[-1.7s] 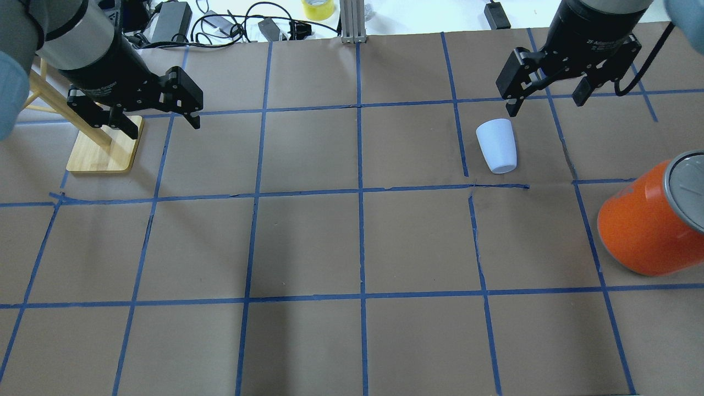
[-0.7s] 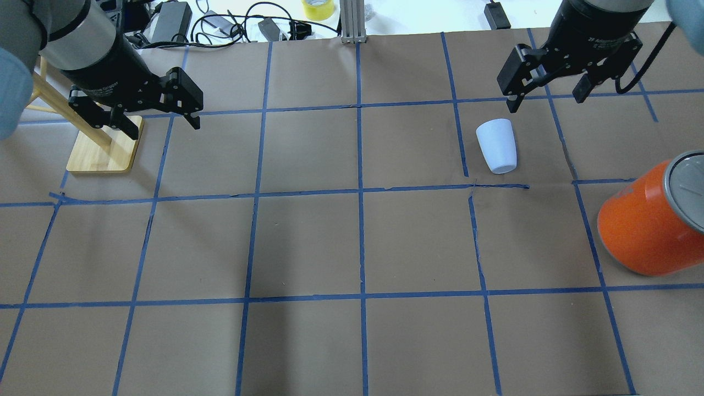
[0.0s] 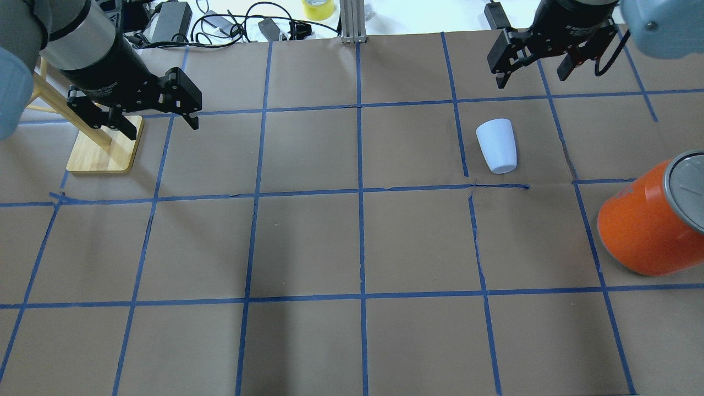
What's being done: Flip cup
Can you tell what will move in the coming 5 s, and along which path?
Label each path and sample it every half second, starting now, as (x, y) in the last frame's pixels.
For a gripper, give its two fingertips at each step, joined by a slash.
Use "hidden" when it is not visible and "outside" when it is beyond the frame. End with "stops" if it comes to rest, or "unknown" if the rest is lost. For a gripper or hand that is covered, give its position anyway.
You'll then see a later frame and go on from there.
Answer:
white plastic cup: (497, 145) (497, 145) (497, 145) (497, 145) (497, 145) (497, 146) (493, 144) (466, 136) (414, 142) (373, 153) (357, 163)
robot's left gripper: (138, 135)/(194, 125) (138, 135)/(195, 125) (138, 134)/(195, 124) (135, 134)/(192, 124) (133, 134)/(190, 124) (132, 133)/(189, 123) (135, 134)/(191, 124) (132, 134)/(189, 124) (94, 130)/(151, 123) (70, 133)/(127, 126) (68, 133)/(125, 127)
robot's right gripper: (499, 82)/(552, 76) (492, 90)/(536, 86) (488, 116)/(527, 113) (483, 137)/(520, 135) (480, 142)/(517, 140) (481, 144)/(510, 143) (486, 144)/(497, 143) (457, 131)/(467, 127) (398, 141)/(405, 134) (360, 157)/(364, 147) (329, 176)/(330, 166)

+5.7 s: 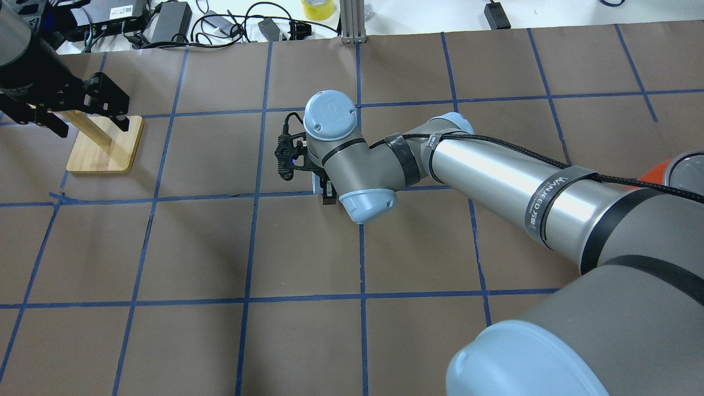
robot's left gripper: (68, 133)/(125, 127) (69, 133)/(126, 127) (70, 134)/(126, 127) (73, 137)/(130, 131) (79, 138)/(134, 131) (124, 131)/(173, 124) (214, 130)/(254, 120) (267, 142)/(302, 132) (299, 161)/(332, 152) (309, 170)/(339, 161) (319, 171)/(335, 166)
robot's right gripper: (328, 185)/(328, 175) (329, 187)/(329, 177) (330, 191)/(329, 171) (331, 186)/(331, 164) (344, 166)/(344, 145) (394, 140)/(399, 119) (441, 119)/(454, 95) (460, 106)/(495, 76) (487, 101)/(536, 74) (493, 98)/(550, 80) (493, 96)/(554, 86)

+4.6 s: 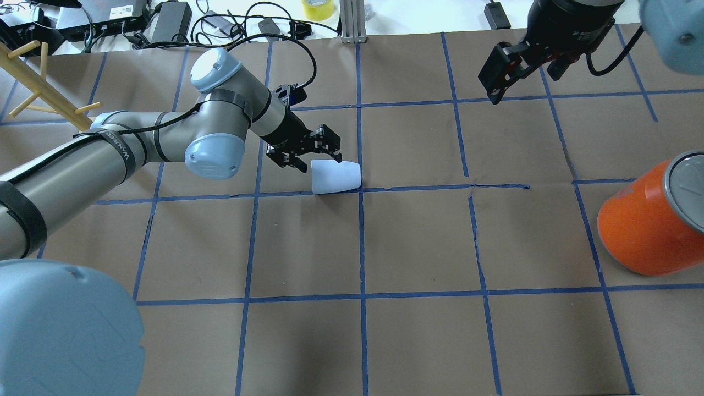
white plastic cup: (336, 176) (335, 174) (324, 166) (307, 152) (242, 111) (218, 98) (210, 106) (208, 119) (209, 122) stops
robot's left gripper: (309, 171)/(339, 161) (319, 171)/(334, 166) (322, 151)/(330, 147) (303, 126)/(304, 126) (254, 92)/(256, 92) (225, 75)/(226, 75) (216, 92)/(217, 92) (215, 106)/(216, 106) (213, 110)/(219, 111) (189, 102)/(224, 105) (150, 98)/(203, 96)

